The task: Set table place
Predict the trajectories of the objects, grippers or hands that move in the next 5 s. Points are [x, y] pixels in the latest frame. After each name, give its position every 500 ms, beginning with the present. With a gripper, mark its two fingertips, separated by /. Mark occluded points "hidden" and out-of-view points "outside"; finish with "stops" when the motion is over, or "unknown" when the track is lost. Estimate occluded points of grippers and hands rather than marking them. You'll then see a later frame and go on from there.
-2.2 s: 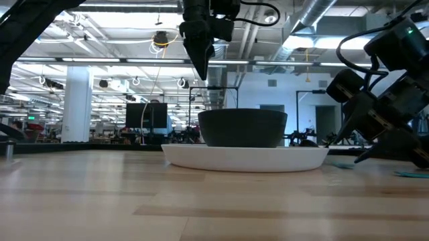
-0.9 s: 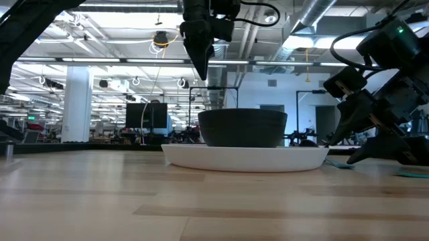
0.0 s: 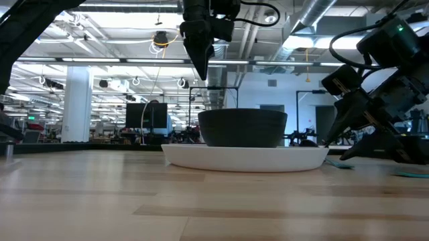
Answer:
teal-handled fork: [332, 163] [332, 163] [332, 163] [332, 163] [332, 163] [332, 163] [332, 163] [330, 163] [331, 164] [330, 165] [322, 165]
robot's right gripper: [327, 141]/[342, 158] [327, 141]/[342, 157] [329, 144]/[344, 160] [326, 140]/[340, 156] [317, 135]/[329, 150] [312, 139]/[324, 152] [319, 143]/[332, 156] [314, 145]/[326, 158] [321, 149]/[333, 163] [335, 157]/[346, 171] [327, 150]/[336, 161]

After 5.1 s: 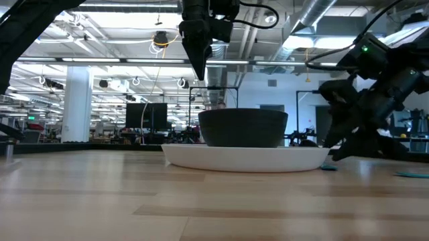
white plate: [245, 158] [245, 158] [245, 158] [245, 158] [239, 158] [235, 158] stops
dark grey bowl: [243, 131] [243, 131] [243, 131] [243, 131] [239, 131] [236, 131] stops
teal-handled fork: [320, 165] [320, 165] [320, 165] [323, 164] [321, 163] [325, 160] [332, 160] [338, 163] [344, 165] stops
robot's right gripper: [325, 149]/[334, 159] [323, 150]/[331, 157] [316, 144]/[323, 151] [312, 152]/[319, 158] [311, 156]/[314, 159] [313, 157]/[313, 157] [318, 162]/[320, 164] [317, 161]/[320, 164] [313, 157]/[321, 165] [321, 150]/[329, 159] [393, 114]/[403, 120]

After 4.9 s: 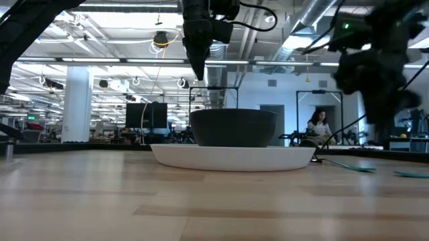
teal-handled fork: [344, 165] [344, 165] [344, 165] [344, 165] [344, 165] [344, 165] [328, 163] stops
teal-handled spoon: [422, 175] [422, 175] [422, 175] [422, 175] [421, 175] [420, 174] [413, 159] [363, 107] [299, 60] [243, 57] [207, 82]
robot's left gripper: [200, 81]/[199, 77] [199, 80]/[199, 77] [200, 80]/[199, 76] [200, 80]/[201, 75] [201, 79]/[202, 74] [201, 78]/[202, 74] [201, 78]/[202, 74] [204, 78]/[207, 73] [195, 77]/[196, 72] [194, 42]/[195, 34] [193, 37]/[193, 29]
robot's right gripper: [370, 123]/[379, 130] outside outside outside outside outside outside outside [333, 69]/[333, 70] [276, 76]/[276, 76] [245, 103]/[245, 104]

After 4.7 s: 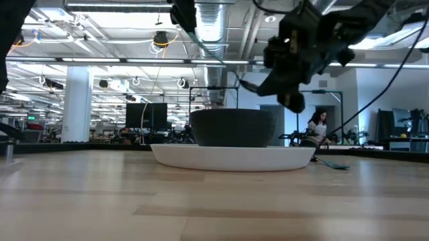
teal-handled spoon: [223, 64] [196, 94] [204, 107] [212, 121] stops
robot's left gripper: [193, 37]/[193, 29] [193, 37]/[193, 29] [193, 37]/[193, 29] [193, 37]/[193, 29] [208, 9]/[209, 1] [175, 15]/[174, 6] [133, 58]/[131, 52] [120, 77]/[118, 71] [119, 75]/[116, 72] [118, 78]/[115, 76] [118, 80]/[115, 78]
robot's right gripper: [261, 91]/[261, 92] [242, 117]/[242, 117] [248, 127]/[249, 129] [246, 112]/[247, 114] [272, 35]/[272, 37] [310, 15]/[310, 15] [309, 45]/[309, 46] [312, 57]/[311, 58] [315, 57]/[314, 57] [326, 57]/[325, 57] [329, 71]/[328, 71]

